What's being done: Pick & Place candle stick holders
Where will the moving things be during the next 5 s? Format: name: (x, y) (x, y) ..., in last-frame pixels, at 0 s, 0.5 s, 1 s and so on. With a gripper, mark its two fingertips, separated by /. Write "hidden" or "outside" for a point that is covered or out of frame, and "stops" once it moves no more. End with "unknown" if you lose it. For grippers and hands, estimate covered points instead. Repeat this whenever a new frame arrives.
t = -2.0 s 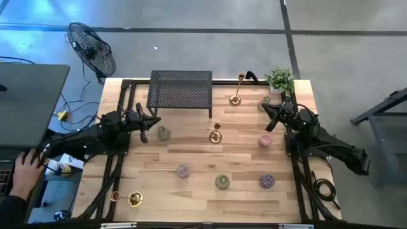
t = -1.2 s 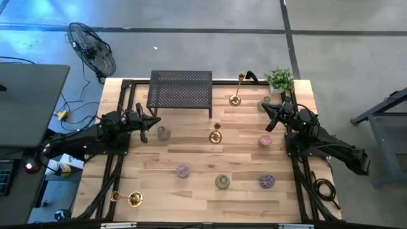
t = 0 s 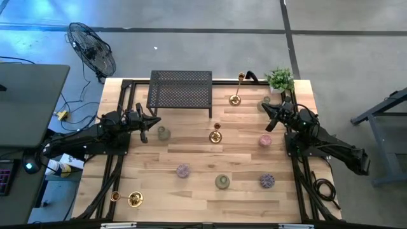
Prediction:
tall gold candlestick holder: (237, 90) (237, 90) (237, 90) (237, 90) (237, 90) (237, 90) (237, 90) (237, 90) (237, 90) (238, 88) (228, 75)
robot's left gripper: (162, 120)/(162, 120) (162, 120)/(162, 120) (161, 122)/(161, 122) (164, 124)/(164, 124) (168, 117)/(168, 117) (170, 115)/(170, 115) (170, 113)/(170, 113) (170, 112)/(170, 112) (170, 112)/(170, 112) (170, 109)/(170, 109) (165, 97)/(165, 97)
robot's right gripper: (262, 104)/(262, 104) (262, 104)/(262, 104) (262, 104)/(262, 104) (266, 98)/(266, 98) (264, 101)/(264, 101) (257, 101)/(257, 101) (247, 96)/(248, 96) (237, 91)/(243, 87) (232, 84)/(236, 81) (236, 79)/(237, 78) (227, 64)/(227, 64)

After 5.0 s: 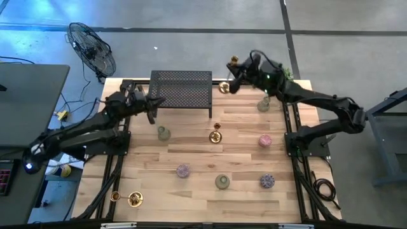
tall gold candlestick holder: (228, 75) (200, 59) (201, 57) (198, 59) (200, 59) (202, 59) (204, 59) stops
robot's left gripper: (165, 97)/(165, 97) (160, 91)/(160, 91) stops
robot's right gripper: (227, 64)/(227, 64) (197, 47)/(197, 47) (196, 47)/(196, 47) (194, 46)/(194, 46) (198, 43)/(198, 43) (196, 53)/(196, 52) (204, 46)/(204, 46) (204, 47)/(204, 47) stops

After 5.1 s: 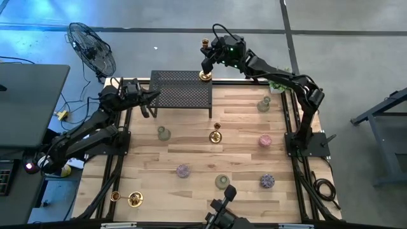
robot's left gripper: (160, 91)/(160, 91) (160, 91)/(160, 91) (160, 91)/(160, 91) (160, 90)/(160, 90) (160, 90)/(160, 90) (160, 91)/(160, 91) (165, 104)/(165, 104) (173, 111)/(173, 111) stops
robot's right gripper: (202, 49)/(202, 49) (201, 50)/(202, 49) (199, 52)/(204, 48) (202, 54)/(208, 48) (216, 69)/(220, 63) (227, 105)/(227, 105) (241, 129)/(241, 129) (254, 142)/(254, 142) (264, 145)/(269, 142) (259, 144)/(270, 138) (255, 143)/(266, 136)

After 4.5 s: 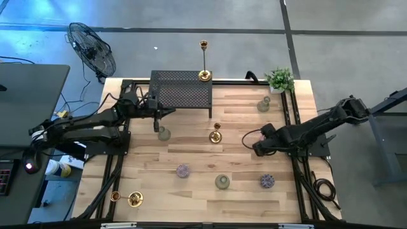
pink round candle tin: (265, 141) hidden hidden (251, 137) (248, 137) (246, 137) (244, 136) (234, 128) (216, 113) (197, 97) (188, 91)
robot's right gripper: (260, 144)/(271, 138) (256, 143)/(266, 137) (251, 140)/(259, 134) (246, 141)/(254, 134) (245, 142)/(254, 134) (243, 140)/(251, 133) (240, 144)/(247, 136) (232, 125)/(240, 116) (196, 103)/(202, 94) (188, 96)/(194, 86) (187, 98)/(193, 89)

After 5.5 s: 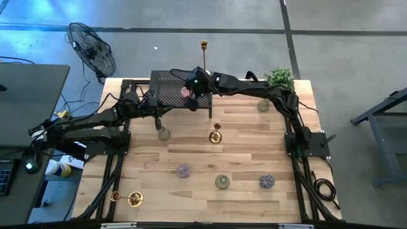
pink round candle tin: (187, 92) (188, 93) (188, 93) (188, 93) (188, 93) (188, 93) (188, 92) (192, 92) (196, 89) stops
robot's left gripper: (175, 107)/(175, 107) (174, 104)/(174, 104) (180, 101)/(180, 102) (182, 93)/(186, 101) (182, 87)/(188, 99) (184, 87)/(190, 99) (183, 87)/(189, 100) (185, 88)/(189, 98) (190, 85)/(194, 93) (190, 84)/(193, 92) (185, 90)/(186, 92)
robot's right gripper: (185, 98)/(190, 86) (205, 96)/(209, 88) (227, 104)/(227, 103) (229, 110)/(230, 110) stops

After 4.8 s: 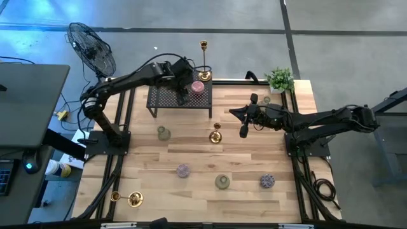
pink round candle tin: (198, 88) (199, 87) (201, 87) (203, 86) (206, 85) (207, 85) hidden hidden hidden (205, 84) (205, 84)
robot's left gripper: (183, 85)/(186, 92) (190, 91)/(190, 91) (193, 89)/(193, 89) (197, 87)/(197, 87) (199, 84)/(199, 84) (214, 88)/(214, 88) (214, 84)/(214, 84) (213, 83)/(213, 83) (210, 82)/(210, 82) (193, 92)/(193, 92) (168, 98)/(168, 98)
robot's right gripper: (229, 110)/(229, 110) (229, 111)/(229, 111) (229, 111)/(229, 111) (229, 111)/(229, 111) (229, 111)/(229, 111) (229, 111)/(229, 111) (229, 111)/(229, 111) (229, 111)/(229, 111) (229, 111)/(229, 111) (229, 117)/(229, 116) (233, 137)/(233, 137)

